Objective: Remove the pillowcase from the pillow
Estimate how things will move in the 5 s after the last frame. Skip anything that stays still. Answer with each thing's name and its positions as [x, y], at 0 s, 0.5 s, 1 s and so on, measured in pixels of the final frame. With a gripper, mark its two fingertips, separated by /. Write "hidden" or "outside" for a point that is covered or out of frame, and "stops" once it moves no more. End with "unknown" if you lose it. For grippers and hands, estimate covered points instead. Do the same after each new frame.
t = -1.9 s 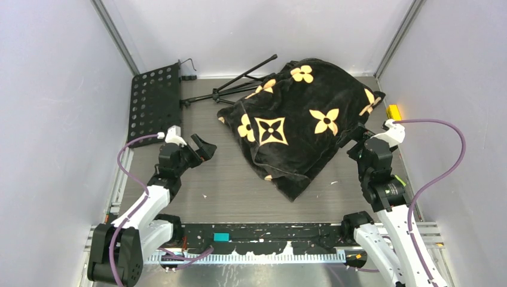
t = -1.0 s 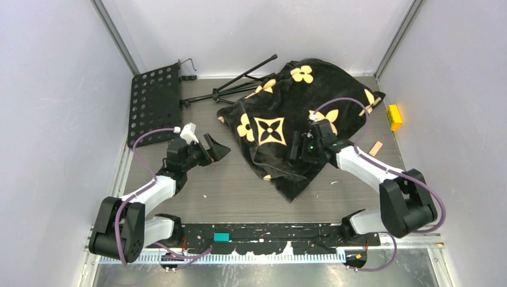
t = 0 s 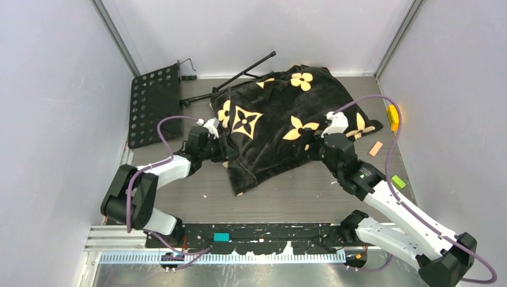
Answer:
black floral pillowcase: [284, 123] [284, 123] [284, 123] [284, 123] [283, 123] [280, 125] [278, 125] [278, 125] [280, 124] [270, 141] [310, 136]
robot's left gripper: [231, 155]/[238, 153] [207, 151]/[207, 150] [184, 157]/[193, 152] [199, 160]/[218, 154] [211, 143]/[227, 138] [212, 145]/[213, 145] [188, 154]/[189, 153] [193, 151]/[194, 151] [195, 138]/[196, 138] [173, 110]/[174, 109] [183, 107]/[185, 106]
robot's right gripper: [294, 141]/[317, 142] [309, 143]/[332, 149] [324, 137]/[343, 150] [324, 134]/[342, 147] [330, 132]/[349, 145] [357, 127]/[374, 145] [354, 125]/[365, 144] [346, 126]/[352, 138] [356, 109]/[356, 109] [380, 85]/[380, 85] [388, 56]/[391, 59]

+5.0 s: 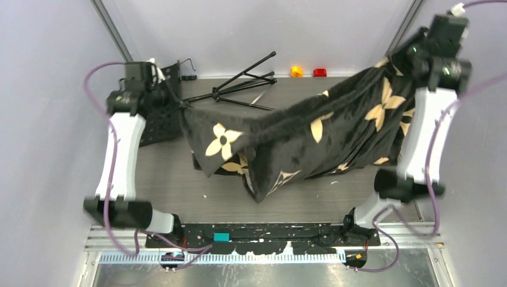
black floral pillowcase: [311, 136] [289, 129] [288, 129] [290, 129] [290, 129] [292, 129] [293, 128] [294, 129] [297, 127] [292, 128] [296, 130]
white pillow with yellow edge: hidden hidden hidden hidden hidden [285, 128] [285, 128] [285, 128] [282, 129] [271, 132] [267, 139]
robot's left gripper: [184, 107]/[186, 106] [189, 120]/[199, 107] [210, 142]/[220, 137] [212, 147]/[221, 142] [219, 147]/[226, 144] [235, 139]/[244, 135] [248, 143]/[252, 139] [252, 135]/[252, 134] [244, 128]/[244, 128] [229, 136]/[229, 136] [235, 151]/[235, 151]
robot's right gripper: [387, 54]/[390, 58] [339, 76]/[356, 89] [291, 103]/[310, 107] [254, 134]/[271, 129] [260, 134]/[260, 134] [279, 128]/[279, 128] [271, 131]/[279, 132] [264, 151]/[276, 150] [289, 146]/[289, 146] [313, 142]/[313, 142] [284, 131]/[299, 130]

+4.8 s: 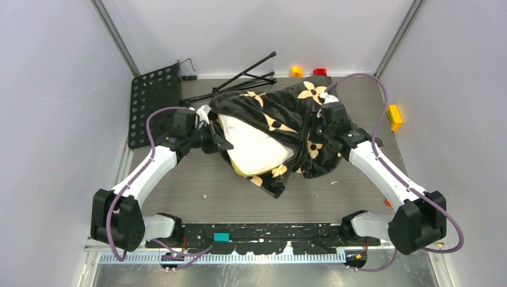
black floral pillowcase: [295, 128] [298, 132] [299, 134] [296, 138] [297, 141] [299, 144] [302, 146] [301, 147] stops
white pillow with yellow edge: [268, 137] [266, 143] [266, 145] [263, 145] [260, 145] [257, 145] [254, 144] [252, 146] [251, 148] [251, 148] [249, 143]
robot's left gripper: [232, 147]/[233, 147] [234, 156]/[235, 156] [232, 159]/[233, 158] [233, 160]/[233, 160] [227, 152]/[227, 151] [222, 154]/[223, 154] [210, 155]/[211, 155] [193, 155]/[213, 144] [208, 179]/[224, 167] [217, 177]/[232, 165] [222, 163]/[223, 163]
robot's right gripper: [298, 134]/[312, 136] [253, 125]/[269, 118] [239, 132]/[249, 125] [257, 109]/[261, 108] [288, 105]/[293, 105] [305, 102]/[319, 104] [293, 113]/[314, 113] [303, 126]/[325, 129] [296, 134]/[317, 137] [263, 154]/[284, 152] [276, 151]/[294, 149]

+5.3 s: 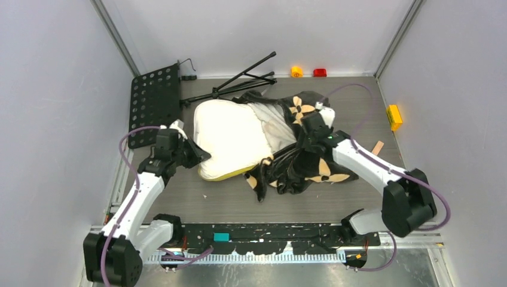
black floral pillowcase: [298, 147] [284, 148] [280, 149] [280, 150] [280, 150] [281, 150] [284, 149] [288, 143] [274, 154] [264, 155] [254, 155]
white pillow with yellow edge: [248, 140] [235, 142] [236, 145] [235, 150] [234, 151] [235, 151] [235, 149] [235, 141] [229, 147] [220, 145] [211, 144]
robot's left gripper: [207, 156]/[208, 155] [193, 155]/[197, 152] [195, 153]/[217, 146] [186, 157]/[212, 154] [212, 163]/[234, 170] [224, 161]/[242, 176] [234, 165]/[236, 166] [215, 148]/[215, 148] [218, 155]/[218, 155] [214, 151]/[214, 151] [197, 143]/[197, 143]
robot's right gripper: [303, 142]/[318, 146] [326, 134]/[345, 142] [273, 142]/[294, 141] [261, 156]/[277, 153] [271, 153]/[271, 153] [280, 152]/[280, 152] [290, 149]/[290, 149] [314, 142]/[314, 142] [289, 150]/[309, 152] [295, 177]/[307, 178] [307, 169]/[307, 169]

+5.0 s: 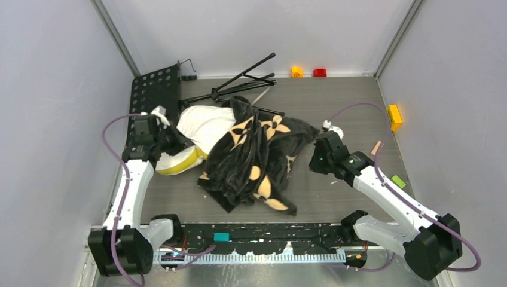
black floral pillowcase: [253, 155] [248, 163] [249, 164] [250, 162] [258, 152] [270, 151] [278, 152] [279, 153] [279, 152] [277, 150] [278, 146]
white pillow with yellow edge: [211, 143] [209, 145] [209, 145] [210, 145] [209, 144] [214, 144] [221, 145] [226, 150] stops
robot's left gripper: [192, 143]/[192, 142] [193, 145]/[194, 144] [195, 144]/[196, 144] [196, 145]/[196, 144] [191, 143]/[191, 143] [191, 144]/[192, 143] [206, 148]/[207, 147] [206, 152]/[222, 152] [192, 151]/[216, 150] [201, 158]/[223, 158] [213, 157]/[234, 165]
robot's right gripper: [311, 165]/[311, 165] [293, 160]/[309, 164] [262, 203]/[277, 195] [268, 201]/[268, 201] [339, 152]/[339, 152] [356, 149]/[356, 149] [330, 130]/[344, 143] [296, 148]/[315, 153] [291, 169]/[310, 173] [278, 141]/[297, 145] [283, 143]/[303, 143]

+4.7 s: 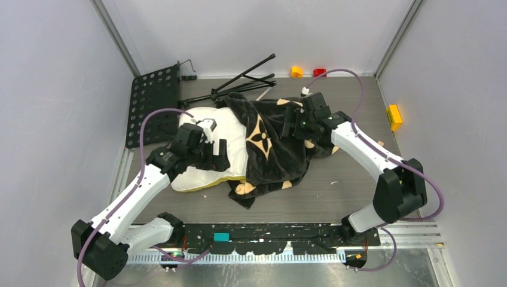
black floral pillowcase: [276, 146] [280, 146] [282, 146] [286, 140] [291, 136] [286, 140] [287, 143] [290, 143] [291, 140] [298, 142] [299, 139]
white pillow with yellow edge: [227, 150] [227, 150] [228, 150] [233, 143] [236, 139] [234, 140] [233, 141] [232, 140] [228, 138] [231, 139] [236, 156]
robot's left gripper: [209, 162]/[230, 165] [216, 149]/[239, 159] [219, 159]/[240, 169] [227, 162]/[227, 162] [221, 152]/[221, 152] [218, 154]/[219, 154] [219, 153]/[219, 153] [219, 148]/[219, 148] [213, 138]/[214, 138] [199, 135]/[200, 135] [191, 144]/[215, 143]
robot's right gripper: [280, 134]/[300, 137] [279, 148]/[299, 147] [269, 159]/[278, 158] [303, 147]/[303, 147] [322, 145]/[322, 145] [317, 138]/[324, 143] [281, 170]/[300, 169] [280, 177]/[295, 175] [290, 161]/[293, 161] [329, 154]/[330, 154] [316, 146]/[335, 154]

